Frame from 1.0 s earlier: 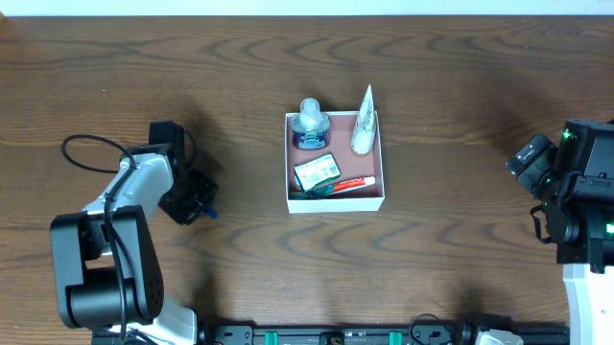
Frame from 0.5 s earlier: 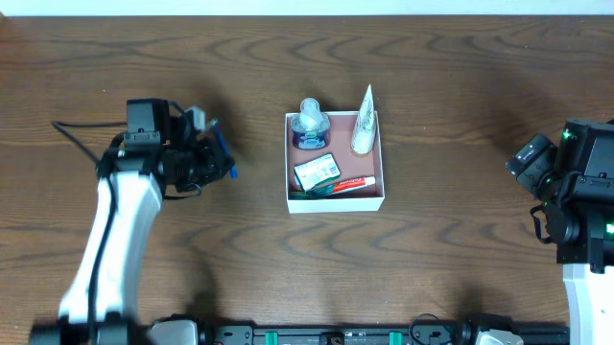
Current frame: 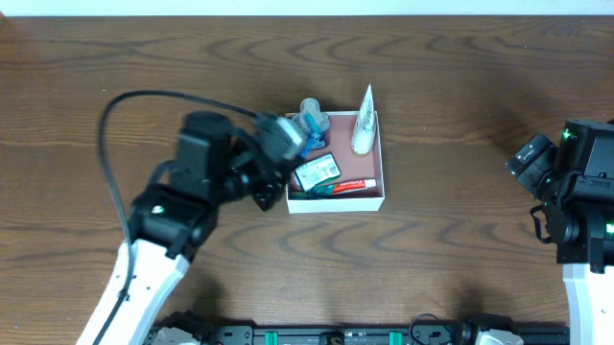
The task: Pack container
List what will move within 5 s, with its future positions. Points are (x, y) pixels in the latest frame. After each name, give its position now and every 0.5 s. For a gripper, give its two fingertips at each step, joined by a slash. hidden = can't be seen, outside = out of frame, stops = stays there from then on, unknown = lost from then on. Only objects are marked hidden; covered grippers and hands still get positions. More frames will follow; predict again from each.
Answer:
blue disposable razor: (305, 143) (332, 164) hidden (318, 192) stops
robot's left gripper: (297, 155)/(298, 156) (319, 173)/(319, 174) (312, 153)/(325, 190) (271, 145)/(311, 187) (219, 216)/(263, 259) (218, 231)/(261, 273) (186, 191)/(240, 210) (172, 183)/(228, 197) (180, 180)/(234, 195) (187, 189)/(237, 202) (186, 189)/(236, 202)

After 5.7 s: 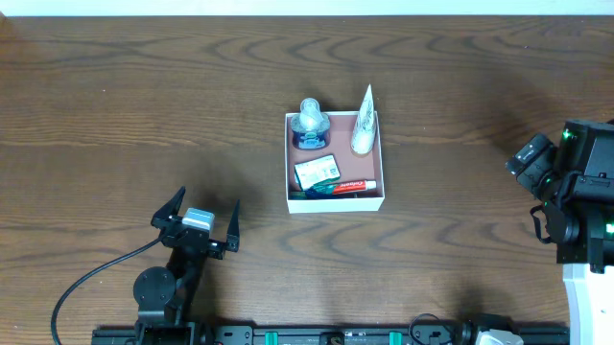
robot's right gripper: (530, 148)/(577, 187) (532, 149)/(579, 188) (515, 177)/(560, 208) (473, 173)/(527, 174) (455, 183)/(506, 178) (446, 186)/(496, 182) (440, 193)/(489, 190) stops

